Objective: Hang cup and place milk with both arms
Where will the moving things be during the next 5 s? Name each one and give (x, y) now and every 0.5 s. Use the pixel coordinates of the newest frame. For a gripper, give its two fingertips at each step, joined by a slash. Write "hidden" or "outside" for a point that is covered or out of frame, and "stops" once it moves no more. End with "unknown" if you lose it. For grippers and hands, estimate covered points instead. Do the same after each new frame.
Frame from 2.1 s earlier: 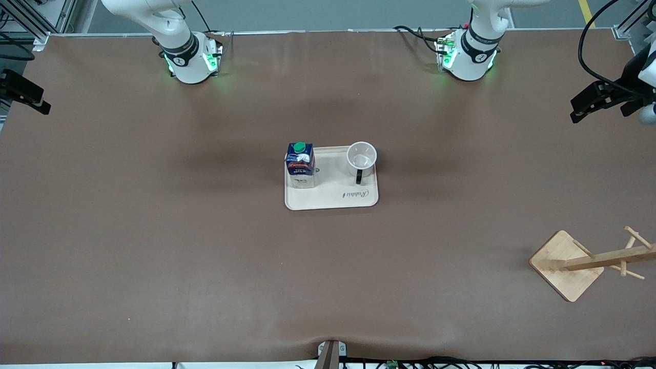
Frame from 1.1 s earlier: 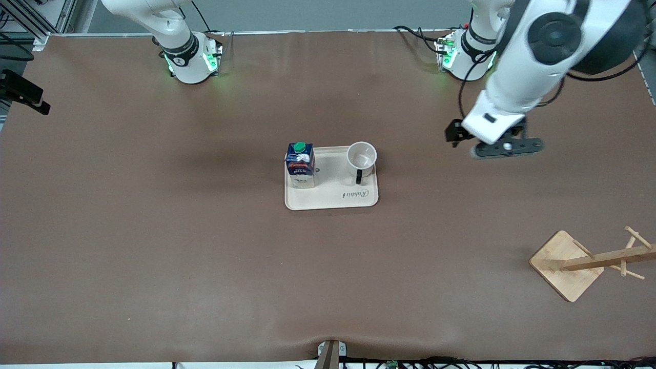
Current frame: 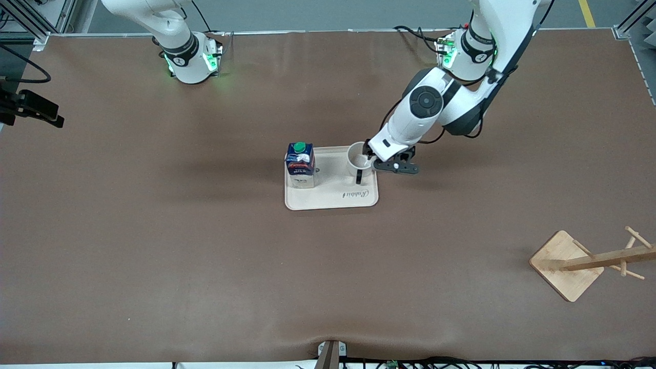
blue and white milk carton: (300, 165) (300, 165) (300, 165) (300, 165) (300, 165) (300, 165) (300, 165) (303, 166) (271, 164) (206, 169) (143, 169)
white smiley mug: (361, 160) (361, 160) (361, 164) (387, 175) (474, 190) (528, 195) (577, 199) (603, 206) (615, 209) (624, 211) (618, 224)
robot's left gripper: (369, 156)/(393, 159) (366, 157)/(377, 159) (371, 165)/(373, 165) (402, 174)/(404, 174) (490, 191)/(492, 192) (565, 196)/(567, 197) (601, 203)/(604, 204) (627, 214)/(630, 215) (641, 218)/(644, 219) (649, 217)/(651, 218) (645, 222)/(653, 225)
robot's right gripper: (16, 121)/(61, 123) (22, 133)/(67, 134) (49, 149)/(91, 150) (120, 152)/(156, 148) (208, 150)/(244, 152) (253, 158)/(286, 160) (276, 153)/(308, 157) (289, 155)/(317, 157) (262, 151)/(282, 157) (181, 158)/(199, 164) (110, 163)/(126, 169)

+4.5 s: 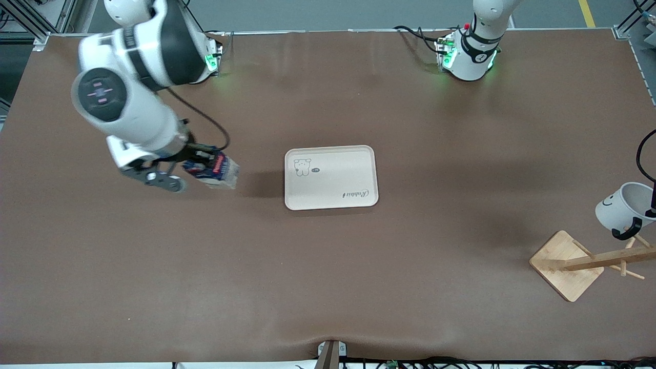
blue and white milk carton: (212, 169) (149, 169) (140, 171) (138, 172) (142, 161) stops
white smiley mug: (624, 210) (619, 223) (615, 232) (612, 245) (614, 238) (615, 234) (613, 240) (613, 240) (615, 235) (614, 238) (613, 243)
robot's left gripper: (649, 216)/(651, 217) (646, 222)/(652, 225) (641, 217)/outside (625, 192)/outside (609, 173)/(653, 175) (587, 156)/(635, 159) (559, 137)/(608, 137) (556, 126)/(602, 125) (556, 125)/(602, 124) (566, 122)/(613, 119) (565, 122)/(611, 120)
robot's right gripper: (189, 157)/(208, 163) (112, 162)/(129, 168) (110, 167)/(126, 171) (110, 167)/(126, 171) (98, 158)/(127, 164) (81, 158)/(112, 164) (52, 159)/(88, 162) (29, 158)/(65, 157) outside/(37, 132) (10, 111)/(52, 109) (5, 110)/(49, 108)

